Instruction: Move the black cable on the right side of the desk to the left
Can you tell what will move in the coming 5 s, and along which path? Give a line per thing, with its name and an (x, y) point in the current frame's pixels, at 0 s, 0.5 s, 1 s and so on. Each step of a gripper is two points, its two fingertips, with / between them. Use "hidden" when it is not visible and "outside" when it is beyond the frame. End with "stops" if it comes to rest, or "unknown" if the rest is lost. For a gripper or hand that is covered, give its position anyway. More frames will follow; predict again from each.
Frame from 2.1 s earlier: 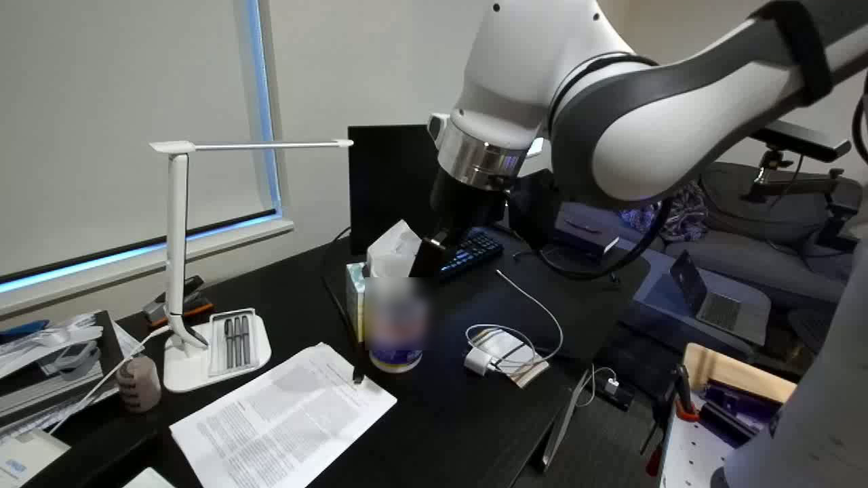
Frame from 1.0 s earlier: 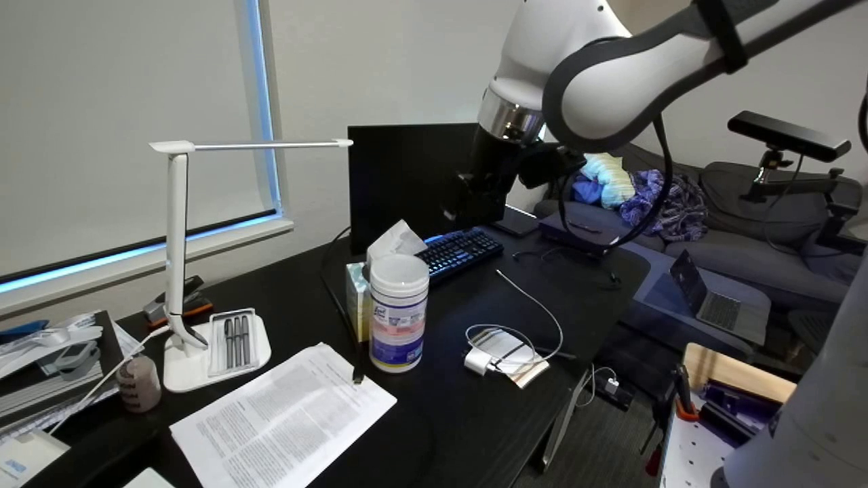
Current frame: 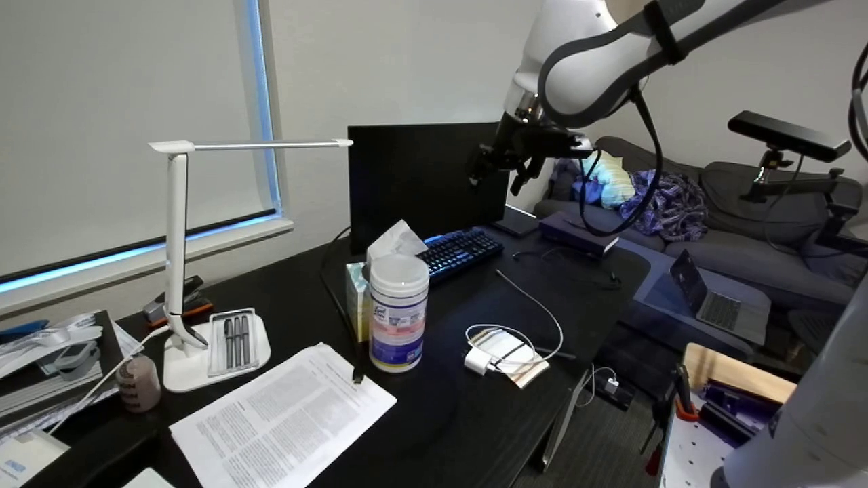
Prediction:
gripper: (512, 193)/(475, 194) (527, 192)/(489, 193) (544, 195)/(509, 195) (556, 208)/(522, 207) (564, 221)/(532, 215) (563, 222)/(532, 216) (570, 231)/(540, 226) (574, 245)/(544, 241) (571, 258)/(542, 257) stops

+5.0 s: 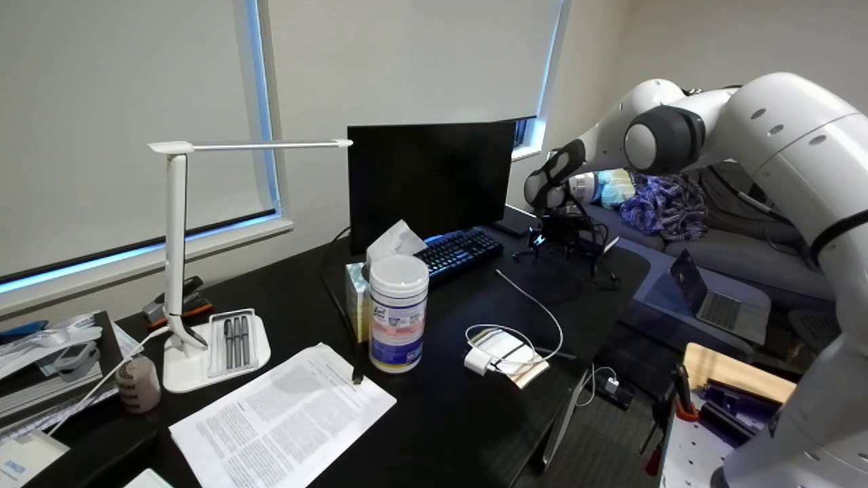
black cable: (564, 266) (564, 266) (563, 266) (559, 267) (557, 263) (555, 260) (551, 260) (542, 266) (532, 277) (531, 283) (533, 287)
gripper: (566, 258)/(538, 258) (564, 259)/(536, 259) (557, 261)/(530, 261) (548, 262)/(534, 261) (544, 259)/(543, 259) (547, 251)/(546, 252) (550, 252)/(549, 252) (538, 259)/(537, 260) (520, 280)/(519, 280) (522, 278)/(521, 279) (528, 274)/(527, 275)

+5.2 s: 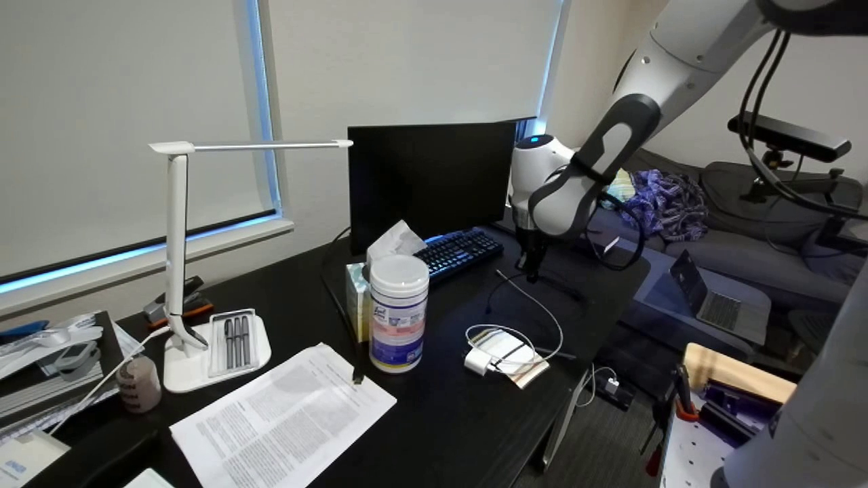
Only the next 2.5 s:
black cable: (533, 289) (527, 320) (518, 338) (510, 351) stops
gripper: (533, 279)/(532, 280) (533, 307)/(532, 308) (520, 319)/(520, 321) (513, 333)/(513, 336) (517, 345)/(515, 362) (537, 282)/(520, 304)

